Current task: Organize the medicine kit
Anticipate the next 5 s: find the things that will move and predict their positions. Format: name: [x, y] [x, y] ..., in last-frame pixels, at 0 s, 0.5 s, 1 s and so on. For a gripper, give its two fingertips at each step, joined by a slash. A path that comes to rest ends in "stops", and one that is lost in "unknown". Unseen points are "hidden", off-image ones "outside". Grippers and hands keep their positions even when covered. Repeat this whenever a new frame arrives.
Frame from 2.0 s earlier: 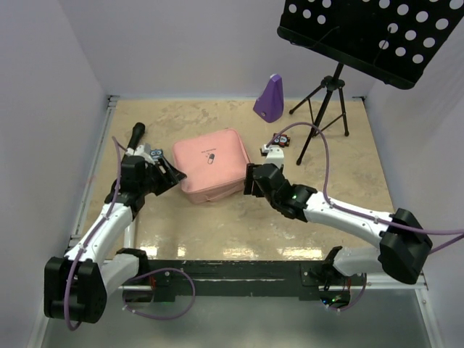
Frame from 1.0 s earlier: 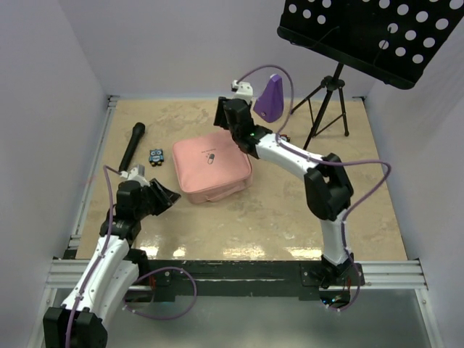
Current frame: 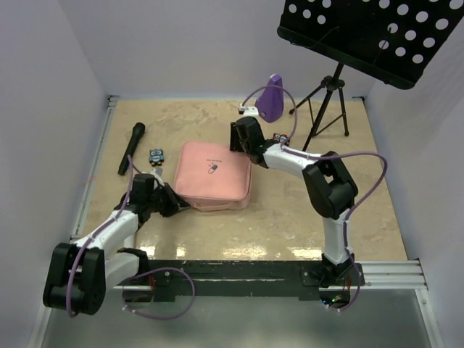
pink zippered medicine case: [213, 175] [222, 173] [227, 170] [227, 168] [227, 168] [227, 168] [235, 170] [242, 171] stops
robot's left gripper: [188, 206]/[189, 205] [188, 187]/[190, 185] [194, 156]/[197, 154] [183, 142]/[190, 138] [185, 184]/[192, 181] [190, 203]/[196, 200] [197, 195]/[203, 191] [199, 176]/[206, 173] [215, 192]/[225, 192] [218, 207]/[234, 208] [210, 185]/[223, 183]
robot's right gripper: [231, 142]/[243, 142] [240, 161]/[252, 160] [239, 176]/[253, 174] [244, 170]/[261, 168] [243, 154]/[259, 154] [249, 136]/[264, 138] [259, 149]/[274, 152] [262, 153]/[276, 154] [240, 174]/[251, 171] [248, 177]/[258, 175] [247, 201]/[259, 199]

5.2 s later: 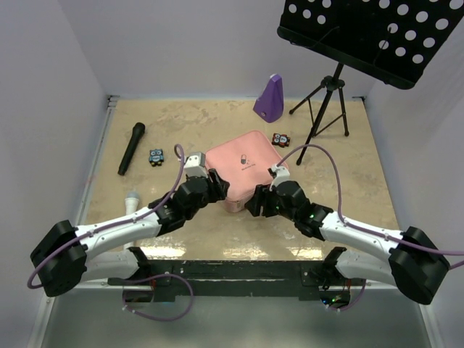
robot's left gripper: [215, 184]/[228, 183] [218, 186]/[229, 185] [218, 186]/[228, 185] [218, 185]/[228, 184] [219, 185]/[229, 184] [214, 186]/[226, 185] [218, 206]/[232, 209] [229, 199]/[240, 204] [231, 202]/[241, 207] [232, 204]/[242, 208] [232, 201]/[242, 204]
robot's right gripper: [245, 205]/[258, 202] [237, 205]/[249, 200] [232, 205]/[244, 200] [228, 206]/[237, 202] [220, 206]/[228, 201] [232, 189]/[242, 184] [247, 176]/[256, 175] [245, 171]/[253, 170] [235, 183]/[238, 182] [232, 182]/[232, 182] [229, 182]/[229, 182]

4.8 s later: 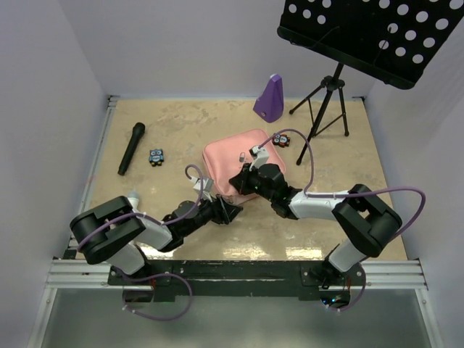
robot's left gripper: [233, 203]/[243, 207] [231, 200]/[240, 202] [224, 202]/[234, 203] [225, 202]/[235, 203] [234, 197]/[243, 198] [233, 195]/[240, 196] [231, 194]/[234, 193] [231, 194]/[231, 194] [229, 192]/[229, 192] [225, 190]/[225, 190] [224, 193]/[224, 193]
robot's right gripper: [230, 182]/[230, 182] [229, 182]/[229, 182] [229, 182]/[229, 182] [229, 182]/[229, 182] [229, 181]/[229, 181] [229, 181]/[229, 181] [229, 181]/[229, 181] [229, 181]/[229, 181] [228, 185]/[237, 184] [238, 206]/[249, 206] [256, 181]/[268, 187]

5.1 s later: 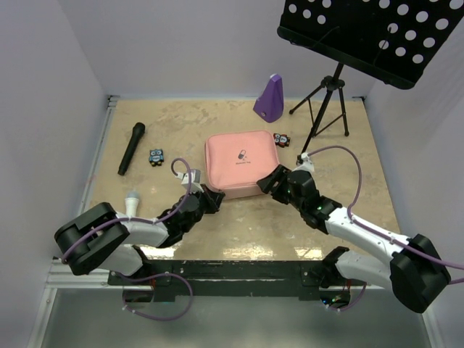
pink zippered medicine case: [242, 164] [242, 164] [241, 165] [239, 166] [237, 168] [235, 169] [235, 167] [235, 167] [233, 166] [228, 164] [226, 165]
robot's left gripper: [224, 193]/[224, 193] [225, 194]/[225, 194] [225, 195]/[225, 195] [224, 196]/[224, 196] [218, 200]/[218, 200] [214, 204]/[214, 204] [213, 203]/[213, 203] [213, 202]/[213, 202] [216, 203]/[216, 203] [221, 205]/[221, 205] [229, 206]/[229, 206]
robot's right gripper: [258, 182]/[270, 188] [268, 181]/[278, 189] [271, 176]/[277, 182] [275, 177]/[275, 177] [276, 177]/[276, 177] [276, 175]/[276, 175] [277, 165]/[280, 167] [264, 165]/[276, 169] [248, 185]/[260, 189] [258, 168]/[269, 173] [256, 159]/[268, 163]

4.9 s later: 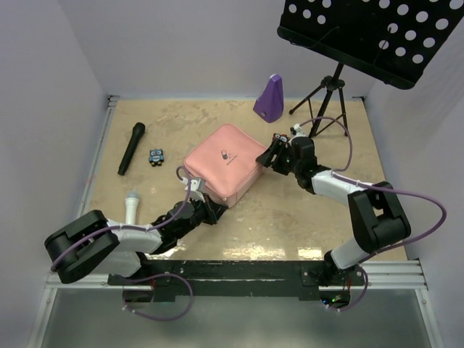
pink zippered medicine case: [225, 165] [227, 165] [225, 164] [223, 163] [223, 164] [217, 164] [203, 168] [201, 172] [210, 171] [214, 171] [225, 163]
robot's left gripper: [227, 206]/[227, 206] [234, 205]/[234, 205] [234, 205]/[234, 205] [232, 204]/[232, 204] [229, 205]/[229, 205] [230, 205]/[230, 205] [234, 204]/[234, 204] [233, 205]/[233, 205] [224, 217]/[224, 217] [222, 208]/[228, 210] [218, 196]/[227, 197]
robot's right gripper: [257, 159]/[269, 164] [237, 187]/[248, 188] [234, 192]/[242, 195] [236, 192]/[236, 192] [233, 189]/[242, 192] [232, 189]/[241, 193] [232, 186]/[233, 186] [235, 185]/[235, 185] [247, 177]/[247, 178] [249, 180]/[250, 180] [249, 186]/[249, 186]

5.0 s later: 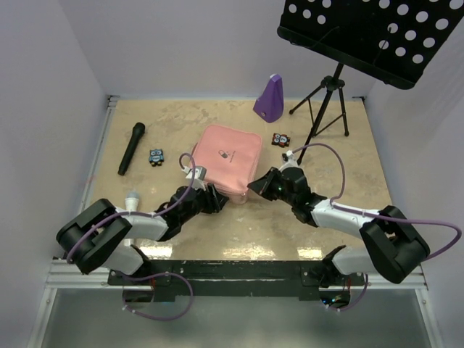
robot's left gripper: [218, 195]/[228, 196] [214, 188]/[231, 190] [221, 191]/[239, 194] [225, 194]/[241, 197] [226, 194]/[240, 196] [227, 194]/[240, 195] [230, 195]/[238, 196] [232, 195]/[237, 196] [233, 195]/[236, 196] [234, 195]/[235, 195] [230, 194]/[230, 194]

